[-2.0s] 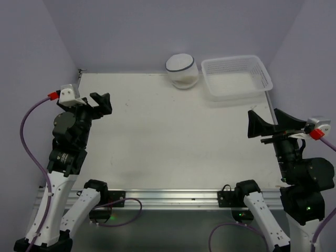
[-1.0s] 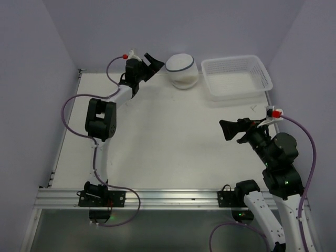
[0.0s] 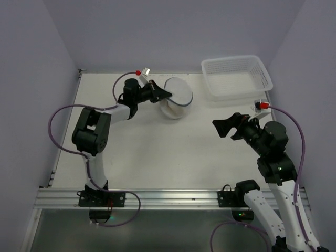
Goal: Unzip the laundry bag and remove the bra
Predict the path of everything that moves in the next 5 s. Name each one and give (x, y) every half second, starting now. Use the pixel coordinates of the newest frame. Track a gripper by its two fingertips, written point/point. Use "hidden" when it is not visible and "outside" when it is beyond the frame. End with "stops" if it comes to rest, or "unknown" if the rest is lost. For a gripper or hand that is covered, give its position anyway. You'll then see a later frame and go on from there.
white mesh laundry bag: (176, 98) (163, 124) (160, 123) (159, 123) (163, 122) (163, 123) (163, 122) (162, 122) (160, 123) (157, 125) (157, 125)
robot's left gripper: (172, 94)/(172, 94) (145, 122)/(155, 123) (129, 131)/(140, 126) (138, 139)/(145, 133) (137, 113)/(150, 108) (131, 121)/(144, 116) (137, 126)/(150, 121) (146, 126)/(156, 122) (155, 122)/(155, 122) (157, 121)/(157, 121) (157, 120)/(157, 120)
robot's right gripper: (214, 121)/(229, 120) (196, 127)/(210, 124) (170, 108)/(184, 106) (163, 126)/(175, 125) (154, 142)/(166, 141) (173, 122)/(186, 122) (173, 125)/(184, 127) (172, 118)/(182, 118) (177, 120)/(187, 119) (167, 140)/(173, 139) (160, 139)/(166, 137)

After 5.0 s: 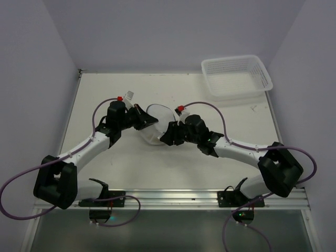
white mesh laundry bag: (157, 125) (156, 125) (162, 130) (168, 123) (167, 124) (166, 125) (168, 121) (165, 123) (165, 126) (167, 125) (168, 123)
robot's left gripper: (157, 120)/(157, 120) (157, 122)/(157, 122) (156, 124)/(156, 124) (150, 115)/(161, 110) (152, 130)/(160, 125) (156, 128)/(156, 128) (149, 114)/(157, 111) (148, 130)/(159, 123) (157, 129)/(157, 129) (153, 125)/(154, 124) (143, 124)/(154, 117)
robot's right gripper: (160, 139)/(166, 137) (162, 137)/(162, 137) (181, 132)/(181, 132) (169, 133)/(169, 133) (157, 134)/(157, 134) (175, 136)/(175, 136) (178, 133)/(178, 133) (159, 134)/(159, 134) (164, 136)/(164, 136) (185, 129)/(185, 129) (163, 135)/(163, 135)

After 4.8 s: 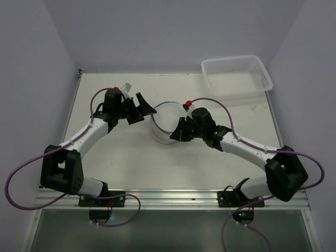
white mesh laundry bag: (168, 123) (167, 125) (167, 126) (166, 129) (164, 125) (166, 127) (168, 130) (168, 130) (166, 130) (167, 130) (171, 130)
robot's left gripper: (144, 118)/(156, 111) (152, 129)/(159, 123) (158, 127)/(158, 127) (152, 138)/(154, 137) (141, 136)/(151, 131) (141, 135)/(149, 132) (148, 139)/(152, 137) (149, 137)/(152, 136) (147, 139)/(150, 138) stops
robot's right gripper: (171, 136)/(171, 136) (158, 134)/(158, 134) (167, 140)/(167, 140) (186, 132)/(186, 132) (183, 117)/(192, 116) (171, 120)/(179, 120) (180, 137)/(187, 139) (203, 125)/(213, 129) (159, 109)/(177, 107) (155, 124)/(173, 119) (194, 120)/(212, 120)

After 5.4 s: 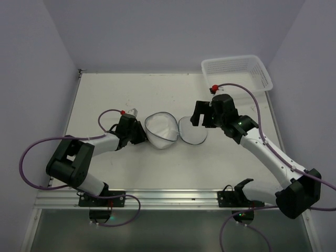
white mesh laundry bag: (174, 130) (174, 130) (173, 129) (170, 131) (169, 135) (173, 138) stops
white bra: (161, 129) (162, 128) (161, 128) (159, 128) (158, 127) (174, 105) (215, 63) (229, 68) (231, 78) (232, 83) (232, 83)
robot's right gripper: (192, 119)/(208, 120) (153, 122)/(166, 120) (151, 128)/(162, 128) (160, 131)/(160, 131) (162, 120)/(162, 120) (177, 90)/(177, 90) (226, 40)/(226, 40) (233, 57)/(233, 57) (228, 68)/(232, 71) (200, 75)/(211, 77) (154, 130)/(164, 126)

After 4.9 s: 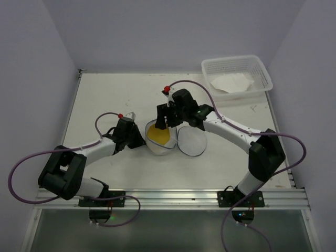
white mesh laundry bag: (174, 138) (174, 138) (175, 140) (171, 145) (173, 145) (173, 145) (173, 145) (173, 145) (172, 145) (171, 142) (176, 132)
yellow bra: (159, 135) (159, 135) (159, 136) (158, 136) (162, 105) (203, 68) (227, 65) (224, 82) stops
robot's left gripper: (145, 143)/(145, 143) (145, 143)/(146, 143) (145, 143)/(146, 143) (145, 144)/(145, 144) (145, 145)/(145, 144) (145, 145)/(145, 145) (145, 145)/(145, 145) (145, 145)/(145, 145) (142, 142)/(142, 142) (142, 144)/(142, 144) (145, 133)/(145, 133)
robot's right gripper: (156, 125)/(166, 122) (154, 139)/(165, 135) (158, 140)/(158, 140) (161, 132)/(161, 132) (162, 112)/(162, 112) (225, 49)/(225, 49) (227, 71)/(229, 73) (222, 79)/(233, 87) (201, 146)/(213, 153) (197, 156)/(199, 158) (207, 134)/(207, 134)

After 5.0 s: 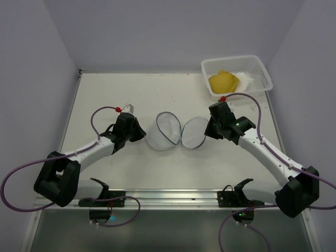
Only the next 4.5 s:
white mesh laundry bag: (176, 132) (174, 132) (171, 138) (167, 143) (162, 145) (163, 142) (163, 139) stops
robot's left gripper: (145, 133)/(145, 133) (160, 138)/(160, 138) (161, 140)/(161, 140) (156, 144)/(156, 144) (144, 147)/(149, 146) (124, 145)/(139, 140) (112, 125)/(130, 119) (91, 104)/(112, 98) (59, 89)/(84, 81) (49, 93)/(74, 84)
robot's right gripper: (207, 133)/(207, 133) (192, 124)/(192, 124) (164, 135)/(164, 135) (155, 145)/(155, 145) (152, 151)/(152, 151) (148, 146)/(155, 144) (160, 115)/(175, 111) (252, 93)/(275, 98) (284, 107)/(313, 111) (292, 107)/(323, 110)

